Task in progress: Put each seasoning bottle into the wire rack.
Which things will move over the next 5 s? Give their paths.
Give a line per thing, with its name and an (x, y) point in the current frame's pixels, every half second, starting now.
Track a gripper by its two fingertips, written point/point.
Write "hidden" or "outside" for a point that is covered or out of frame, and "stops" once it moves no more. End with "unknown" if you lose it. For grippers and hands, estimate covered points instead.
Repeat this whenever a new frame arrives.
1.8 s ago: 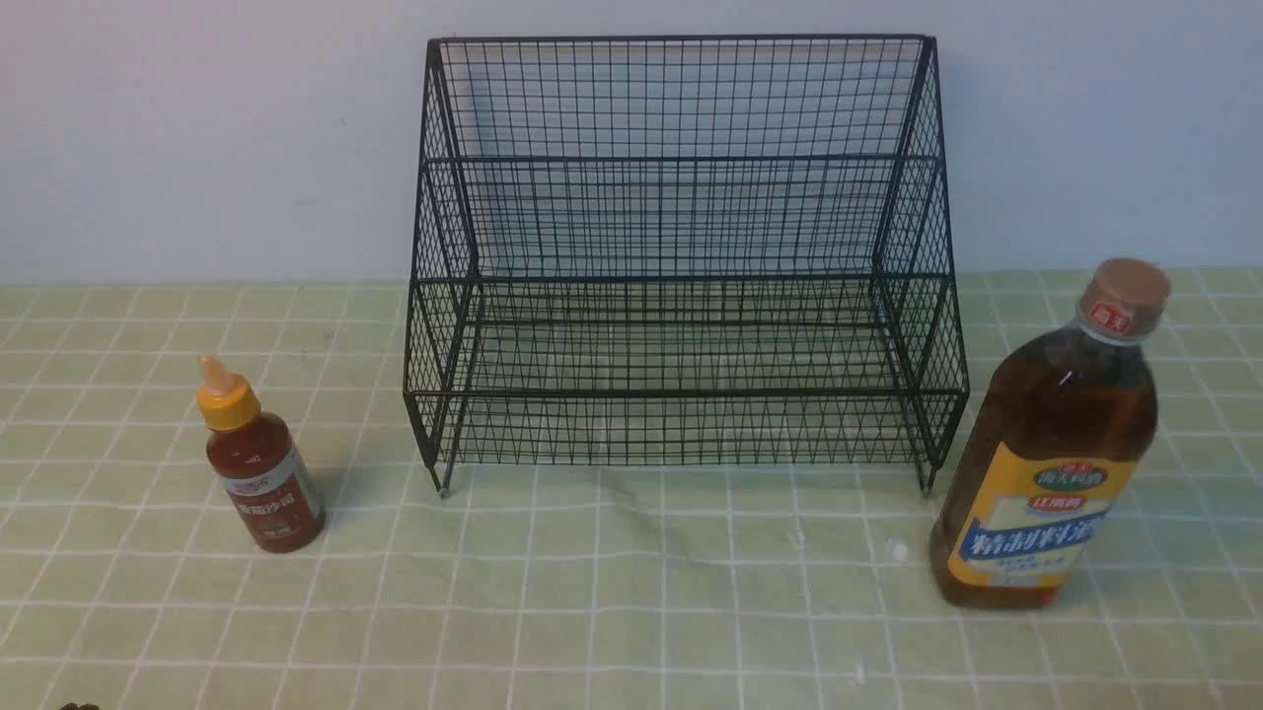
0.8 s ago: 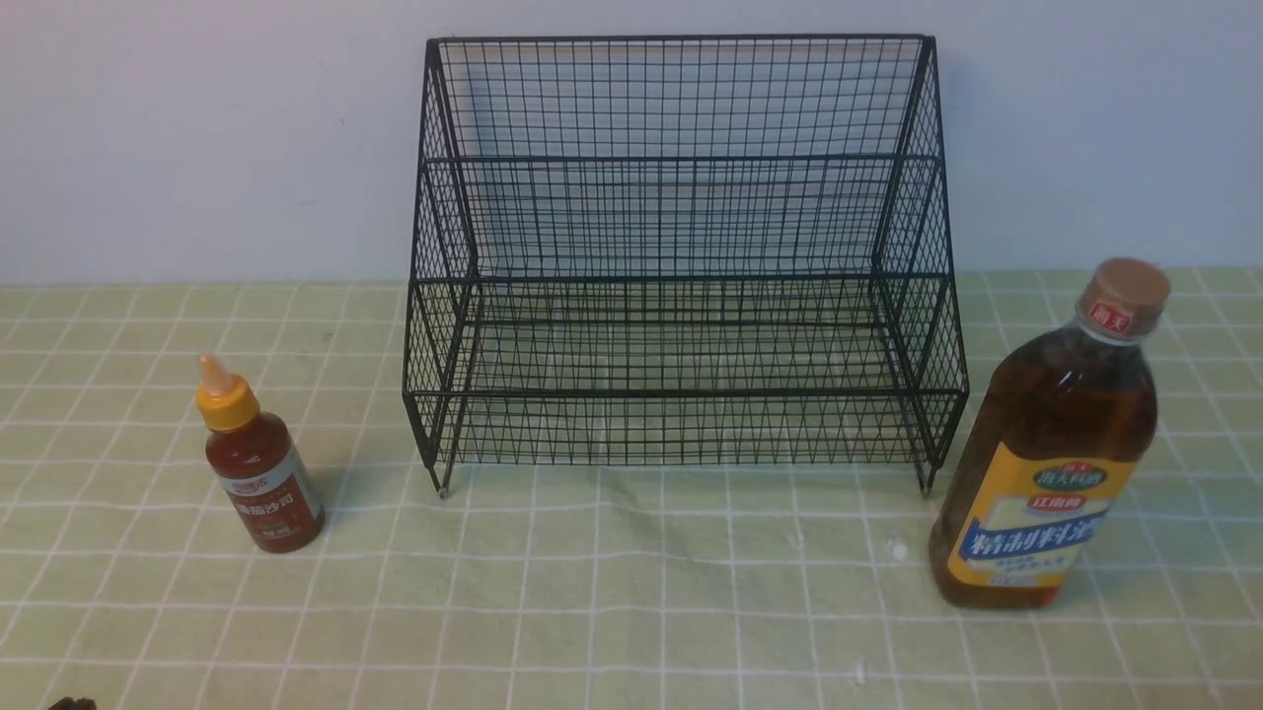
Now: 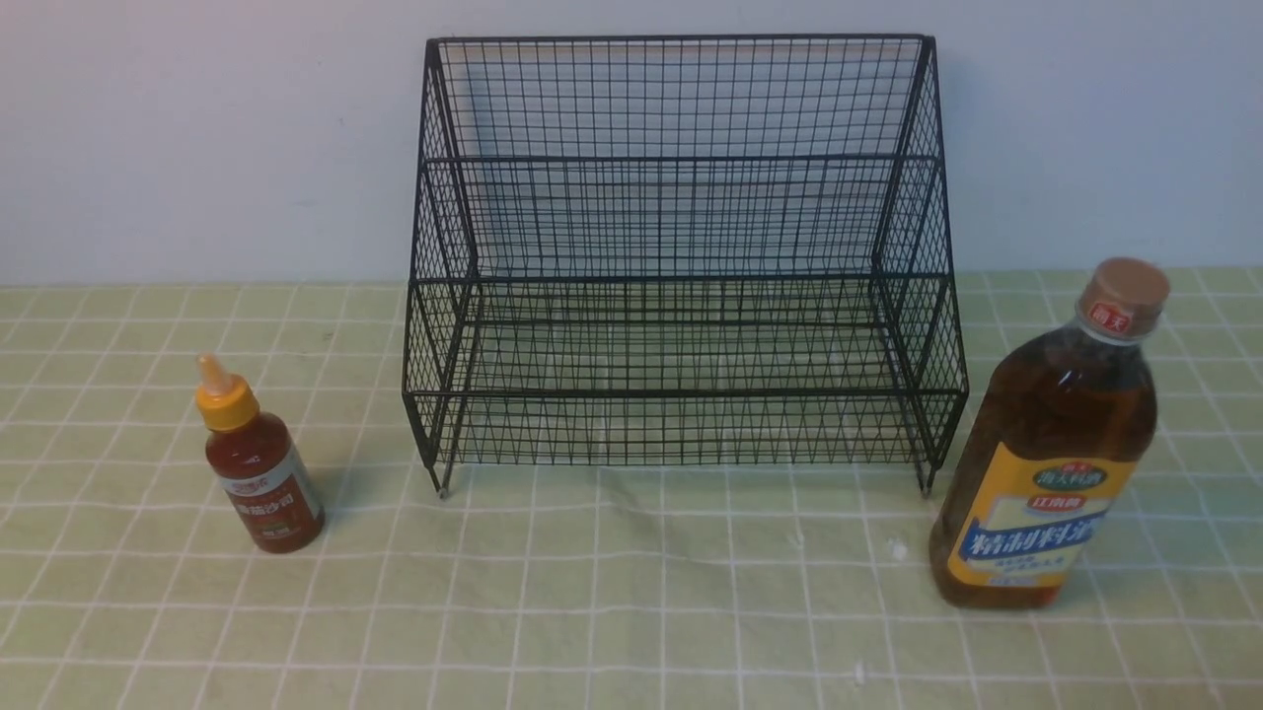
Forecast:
small red sauce bottle with yellow cap: (259, 465) (259, 465) (259, 465) (259, 465) (258, 466) (240, 376) (307, 233) (456, 256) (474, 327) (482, 366) (480, 365)
robot's left gripper: outside (109, 357)/(145, 353) (148, 305)/(207, 310) (169, 351)/(265, 365) (194, 409)/(282, 424) (171, 367)/(224, 377) (215, 111)/(276, 120) (414, 194)/(464, 206) (449, 262)/(495, 275) (455, 303)/(520, 324) (320, 189)/(383, 214)

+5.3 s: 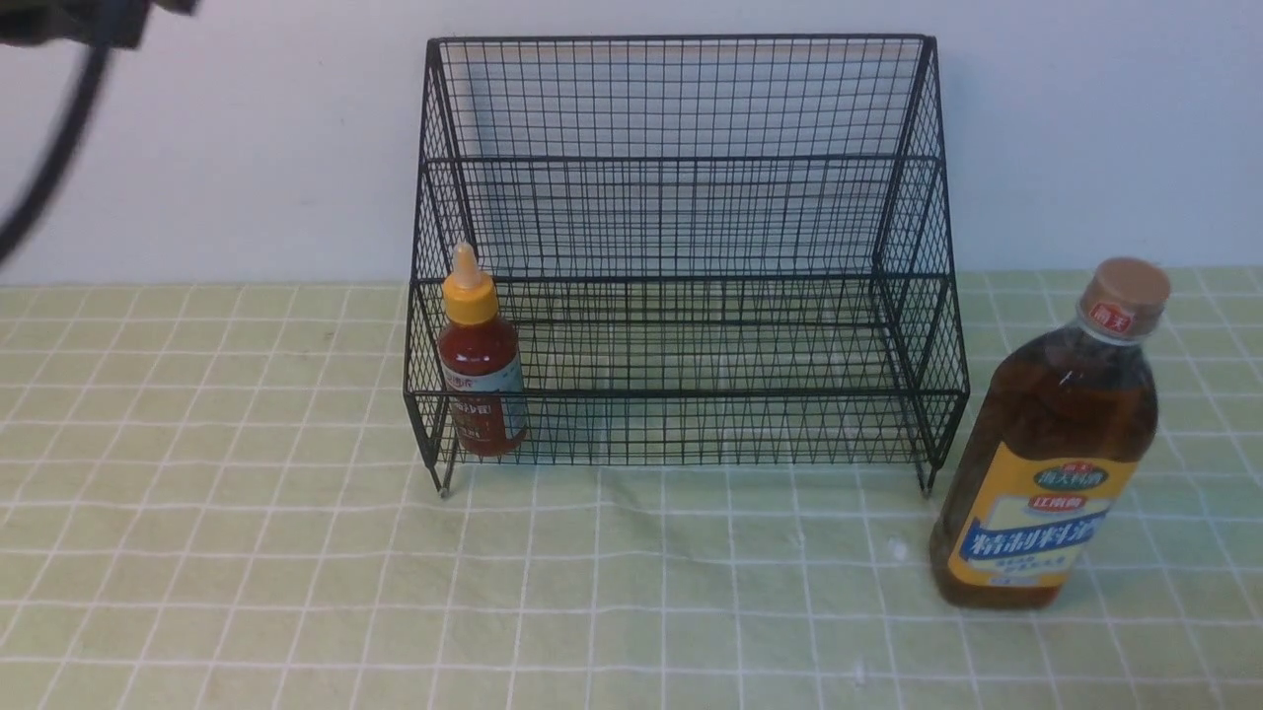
robot's left gripper: (131, 15)/(132, 16) outside outside outside outside stops
robot's right gripper: outside outside outside outside outside outside outside outside outside (1244, 244)/outside (1053, 295)/(1160, 281)

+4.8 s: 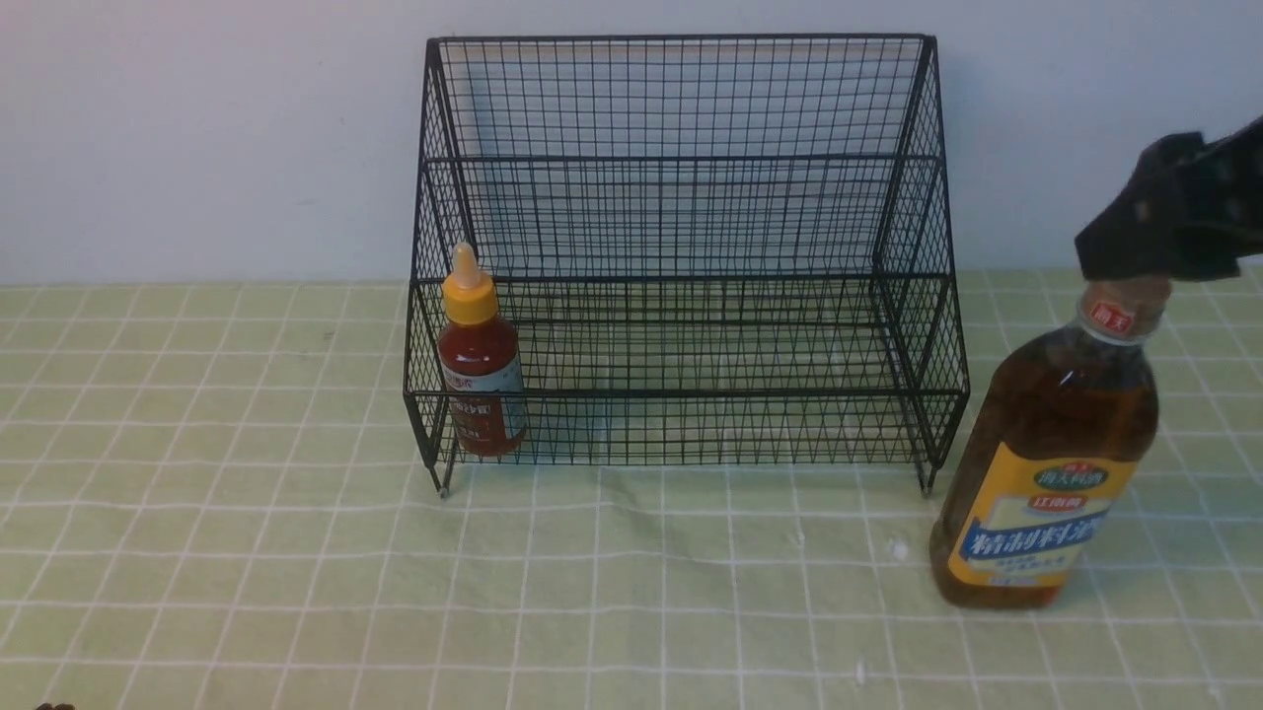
large cooking wine bottle with yellow label: (1048, 448) (1060, 448) (1168, 359) (1118, 254) (989, 141) (913, 99) (896, 170) (870, 217) stops
robot's right gripper: (1104, 268)/(1202, 253) (1077, 339)/(1139, 329) (1195, 260)/outside outside outside outside (897, 39)/(948, 31) (843, 75)/(901, 63) outside outside outside

